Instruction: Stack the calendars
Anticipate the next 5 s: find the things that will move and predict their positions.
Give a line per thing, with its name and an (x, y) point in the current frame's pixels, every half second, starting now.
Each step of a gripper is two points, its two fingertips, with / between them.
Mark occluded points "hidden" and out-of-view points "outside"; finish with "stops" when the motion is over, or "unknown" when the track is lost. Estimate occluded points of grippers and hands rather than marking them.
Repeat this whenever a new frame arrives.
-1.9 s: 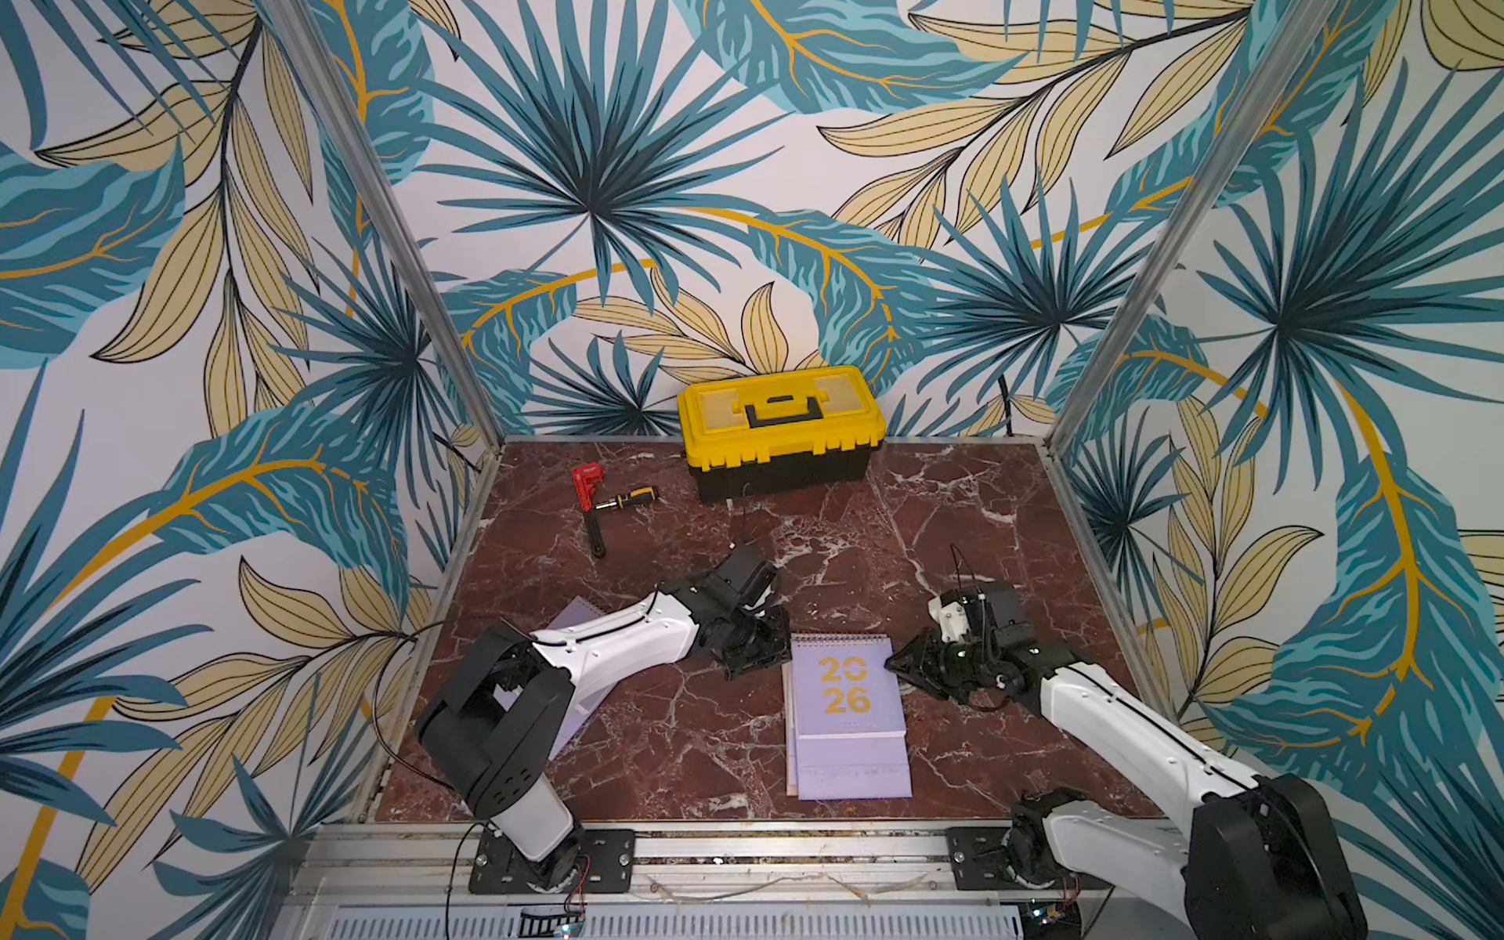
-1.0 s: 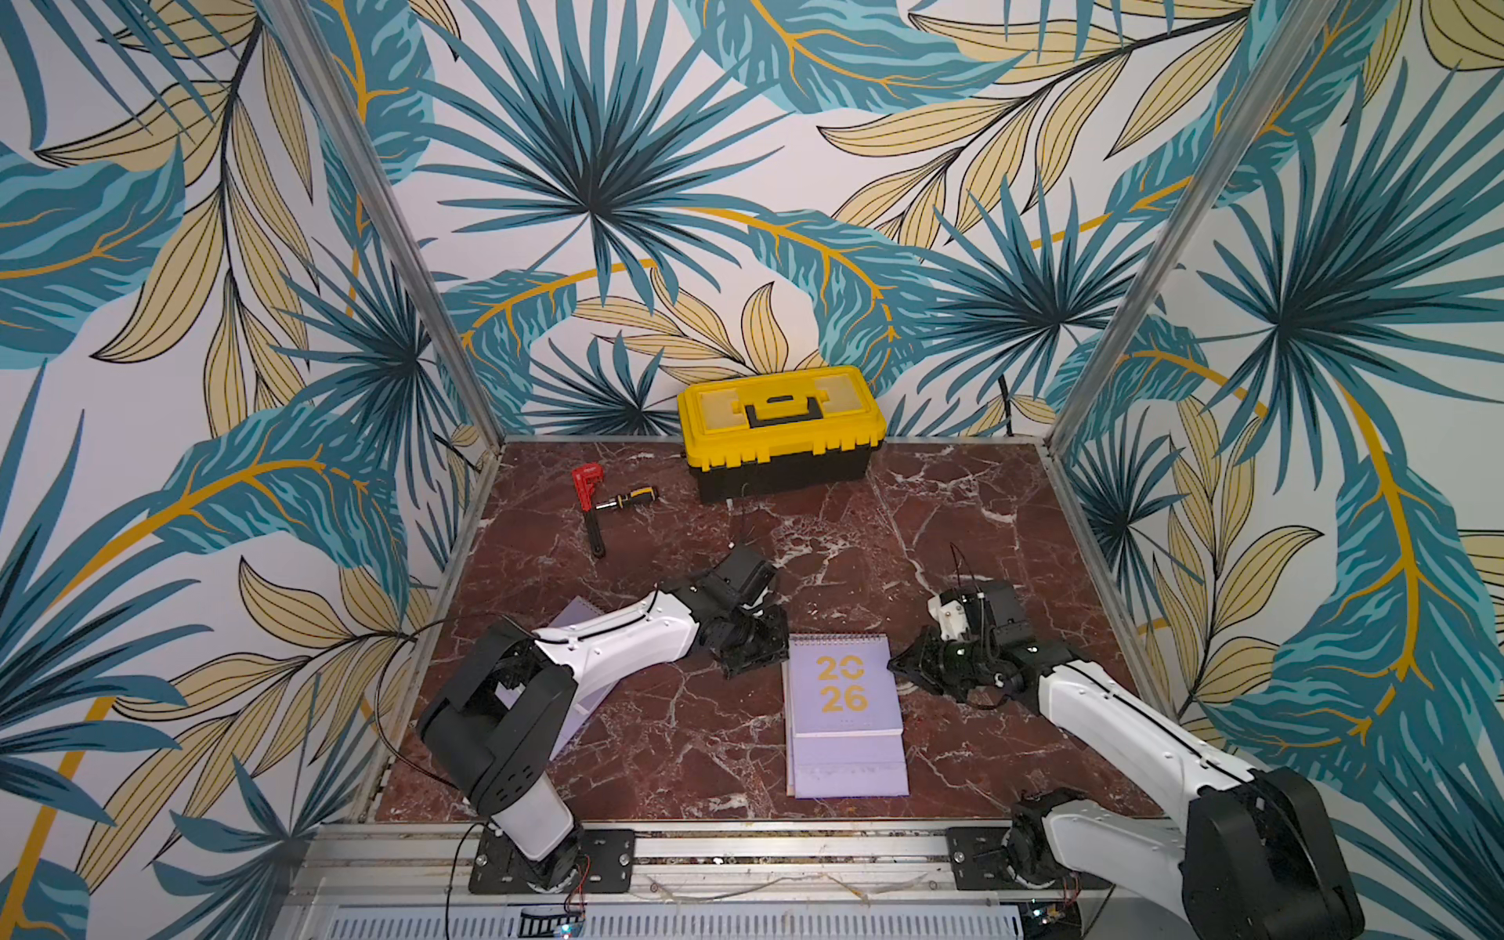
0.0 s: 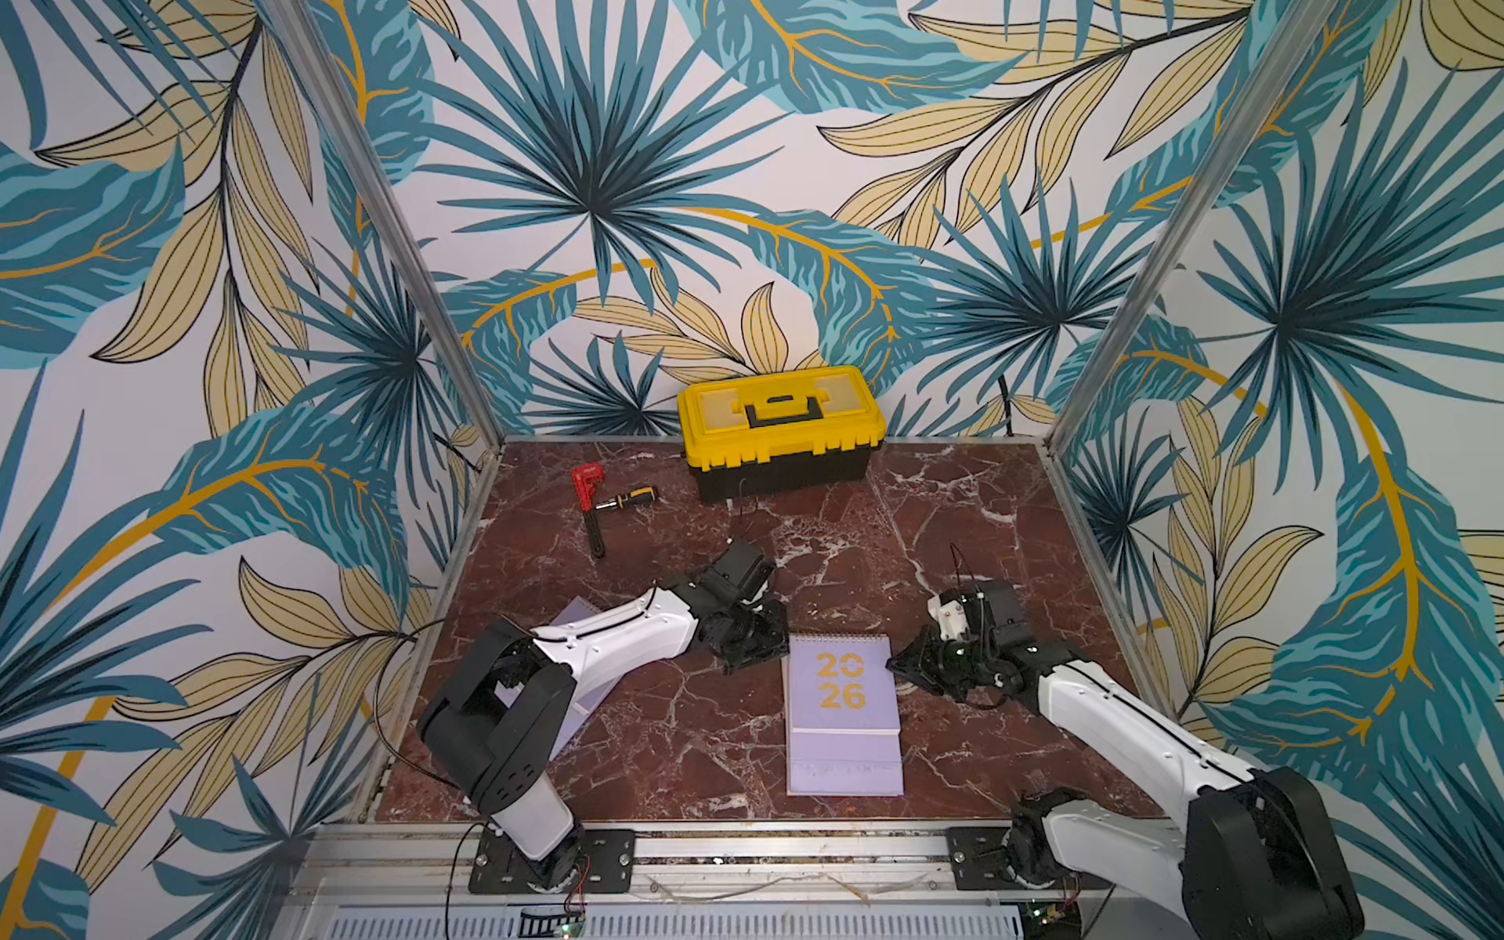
purple 2026 calendar: (564, 674) (564, 674) (564, 674) (564, 674) (564, 674) (564, 674) (564, 674) (566, 676) (597, 679) (642, 677) (649, 677)
robot's left gripper: (788, 651)/(788, 651) (771, 638)/(774, 637) (694, 620)/(698, 618) (648, 648)/(652, 645) (587, 670)/(591, 667) (513, 654)/(513, 654) (489, 649)/(489, 649) (499, 665)/(499, 665) (543, 671)/(543, 671) (597, 670)/(597, 670) (595, 653)/(595, 653)
robot's right gripper: (887, 664)/(891, 668) (890, 653)/(904, 662) (902, 619)/(919, 628) (886, 609)/(901, 618) (876, 607)/(891, 616) (873, 603)/(887, 611) (874, 603)/(888, 612) (876, 606)/(890, 616) (862, 599)/(875, 608) (773, 595)/(793, 606) (693, 633)/(725, 649)

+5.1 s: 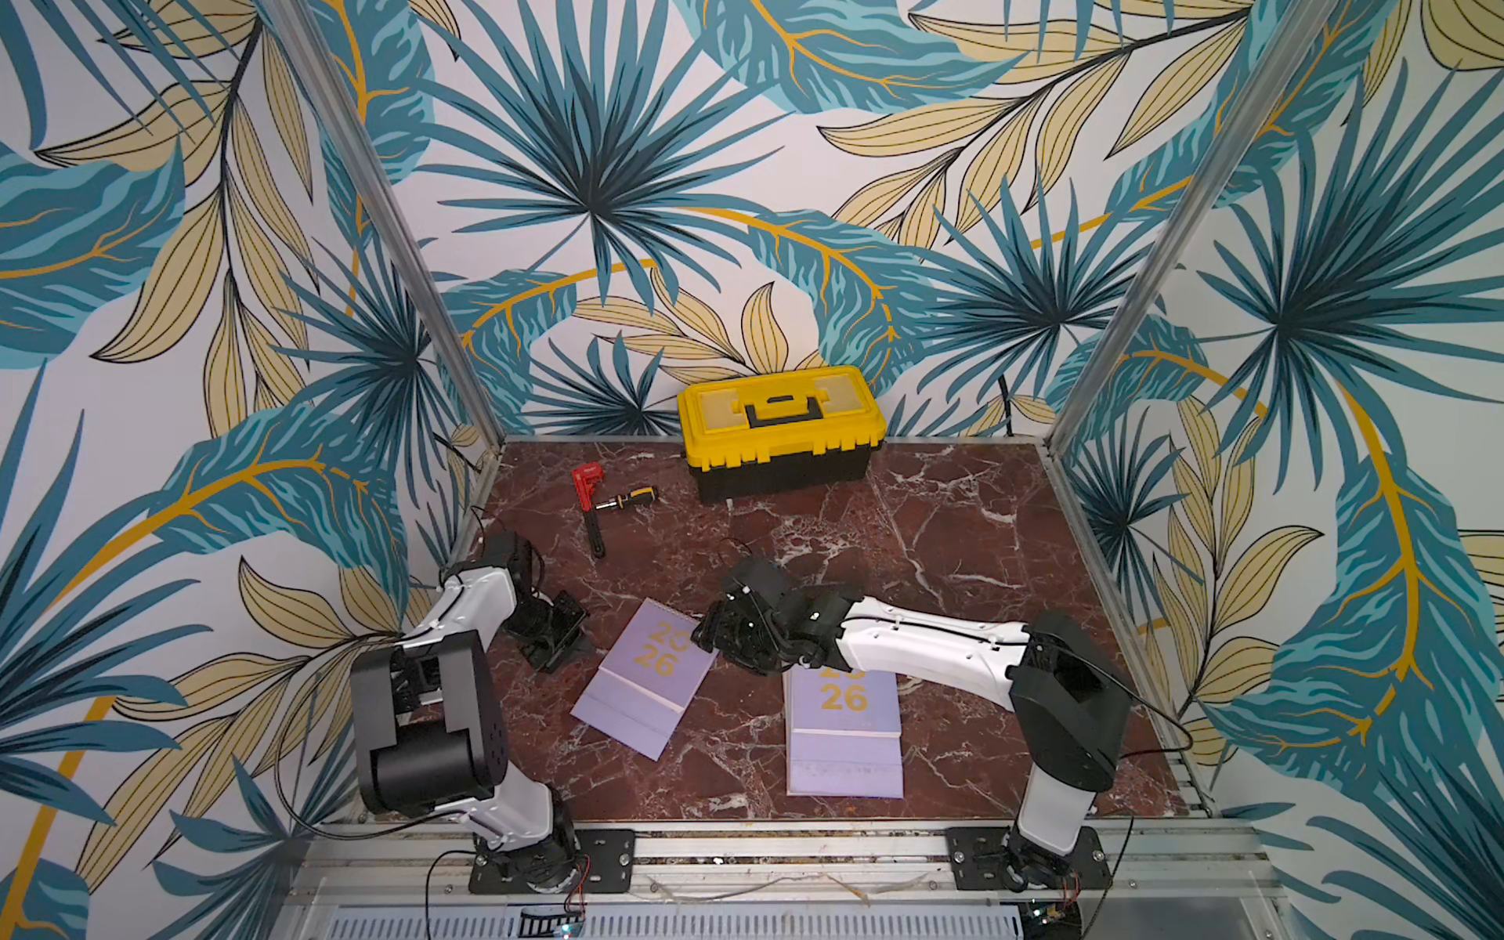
purple 2026 calendar: (649, 677) (648, 677) (645, 676) (642, 674) (639, 667) (637, 659) (635, 653) (635, 645) (656, 623) (721, 600) (785, 612)
robot's left gripper: (593, 649)/(593, 649) (591, 650)/(591, 650) (598, 649)/(598, 649) (605, 650)/(605, 650) (602, 639)/(602, 639) (601, 634)/(601, 634) (600, 632)/(600, 632) (600, 633)/(600, 633) (606, 594)/(607, 594) (612, 579)/(624, 564) (673, 593)/(689, 578)
robot's right gripper: (694, 635)/(727, 651) (694, 648)/(730, 671) (685, 657)/(717, 683) (667, 653)/(694, 682) (661, 647)/(683, 676) (660, 642)/(680, 666) (669, 649)/(674, 655) (666, 640)/(670, 644) (680, 608)/(684, 611) (752, 579)/(755, 583) (849, 606)/(853, 609)

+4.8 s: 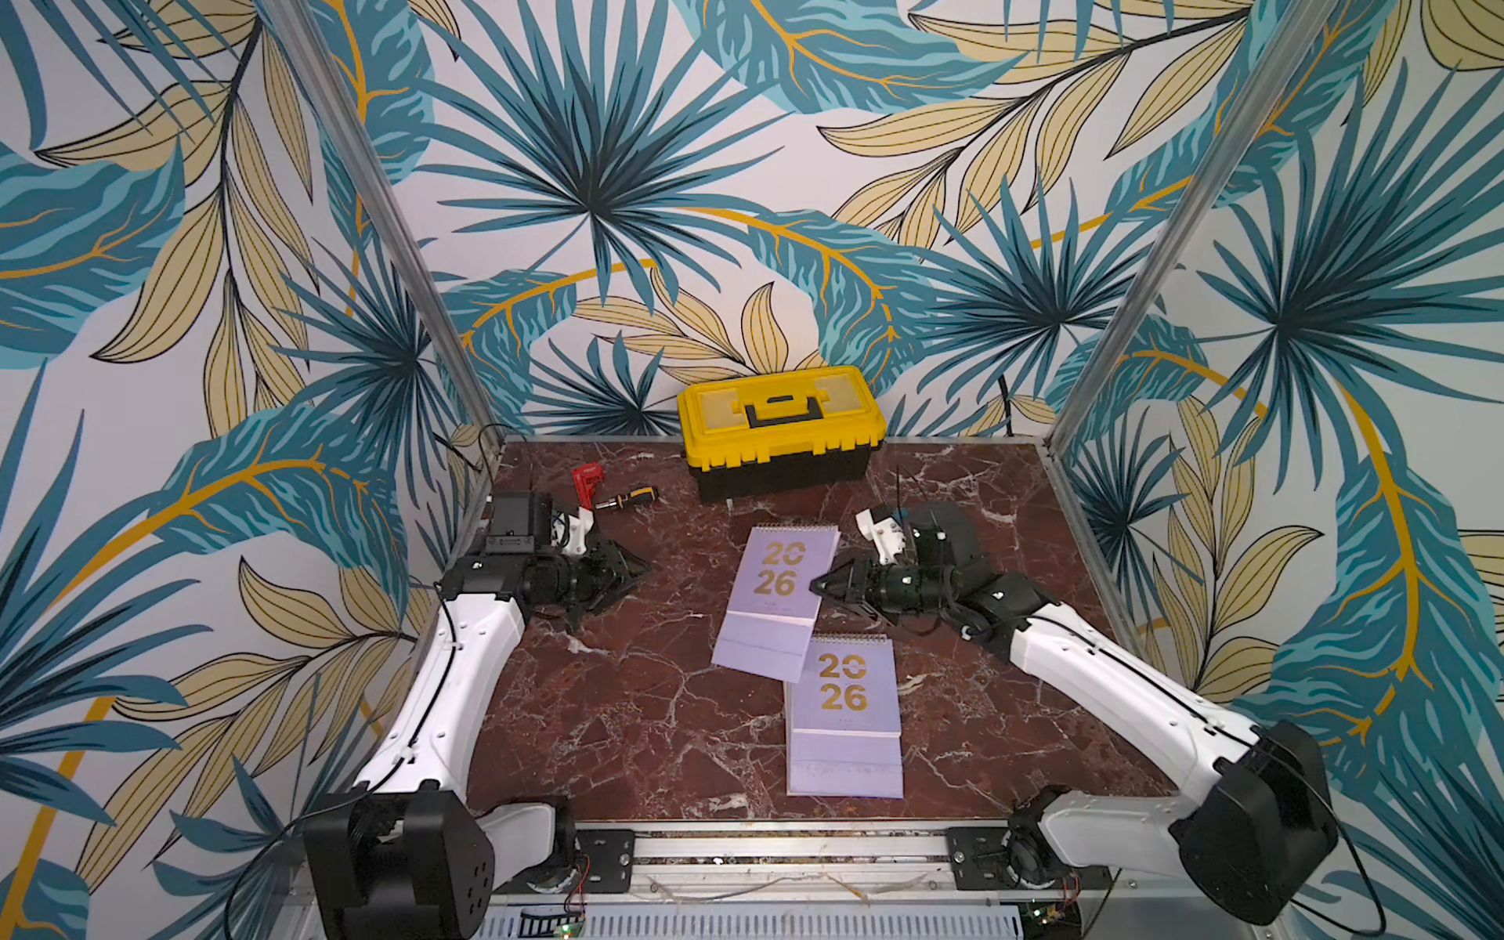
purple 2026 calendar: (775, 602) (799, 628) (823, 654) (841, 674) (839, 674) (841, 684) (845, 697) (849, 708) stops
robot's left gripper: (638, 582)/(652, 568) (719, 605)/(739, 591) (785, 623)/(803, 612) (796, 635)/(814, 623) (799, 633)/(812, 624) (801, 644)/(812, 637) (800, 665)/(812, 658) (799, 673)/(811, 666) (803, 674)/(815, 667) (807, 672)/(822, 664) (784, 665)/(800, 655)
robot's right gripper: (813, 586)/(817, 590) (875, 631)/(879, 634) (886, 654)/(889, 657) (887, 654)/(889, 658) (886, 656)/(889, 660) (890, 667)/(893, 670) (891, 678)/(896, 681) (895, 691)/(900, 694) (900, 693)/(905, 696) stops

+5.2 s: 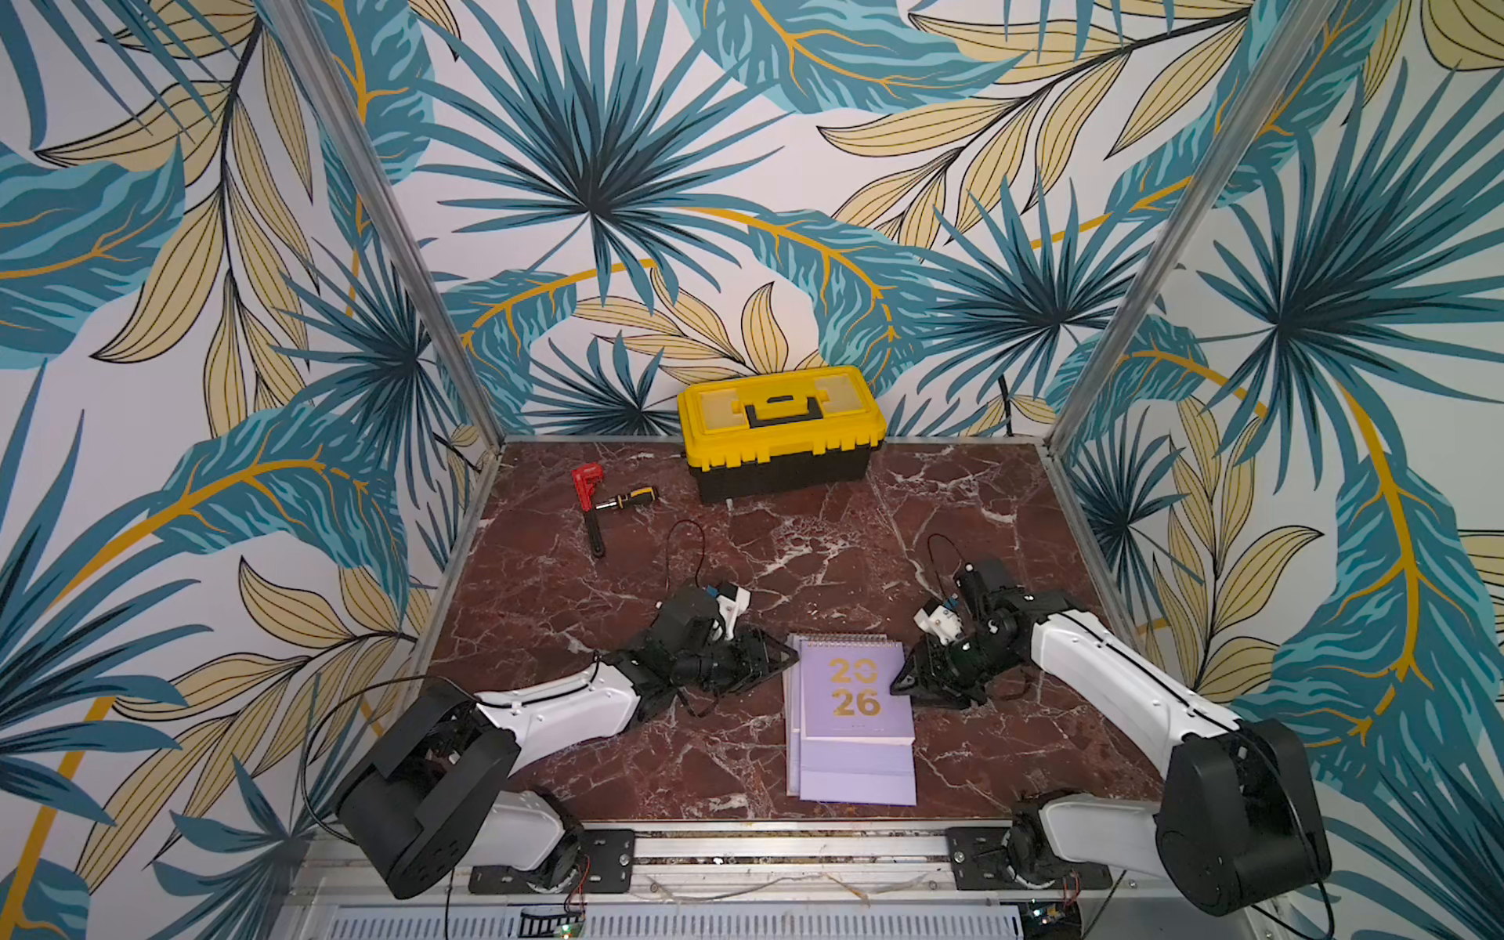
robot's left gripper: (782, 666)/(796, 657) (786, 669)/(788, 668) (787, 676)/(788, 675) (792, 668)/(793, 668) (773, 678)/(773, 678) (777, 694)/(777, 694) (784, 714)/(784, 714) (784, 715)/(784, 715) (770, 705)/(770, 705) (611, 568)/(676, 561) (539, 581)/(601, 576)
robot's right gripper: (892, 691)/(910, 701) (889, 692)/(905, 701) (891, 695)/(905, 704) (889, 693)/(902, 702) (929, 690)/(946, 698) (939, 720)/(939, 720) (915, 720)/(916, 720) (899, 717)/(900, 718) (922, 709)/(924, 710) (951, 591)/(1022, 601) (973, 580)/(1036, 593)

